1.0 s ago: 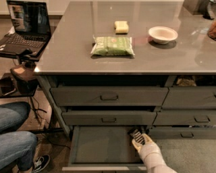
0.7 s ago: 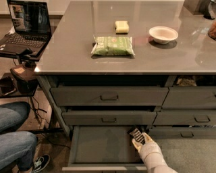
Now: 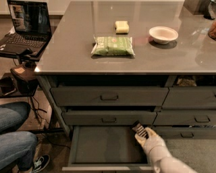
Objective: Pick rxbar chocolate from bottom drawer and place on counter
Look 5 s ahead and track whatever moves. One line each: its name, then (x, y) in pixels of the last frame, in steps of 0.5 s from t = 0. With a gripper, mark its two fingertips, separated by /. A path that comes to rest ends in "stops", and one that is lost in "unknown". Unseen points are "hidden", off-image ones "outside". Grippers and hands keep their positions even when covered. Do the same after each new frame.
dark chocolate RXBAR: (140, 130) (151, 102) (155, 85) (159, 86) (168, 101) (172, 95) (182, 86) (187, 71) (193, 56) (177, 52) (154, 57)
robot gripper: (136, 135)/(147, 128) (147, 108)/(158, 101) (150, 91)/(161, 83) (155, 90)/(166, 83) (164, 106)/(175, 98) (167, 100)/(179, 92) (175, 91)/(189, 83) (181, 77)/(197, 67) (186, 63)/(204, 52) (170, 59)/(186, 48) (150, 63)/(162, 54)

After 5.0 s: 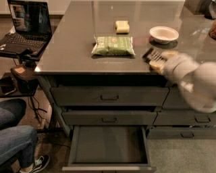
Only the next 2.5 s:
robot gripper: (150, 63)/(162, 54) (153, 61)/(165, 53) (153, 61)/(165, 53) (152, 61)/(165, 53) (150, 62)/(165, 53) (148, 63)/(178, 46)

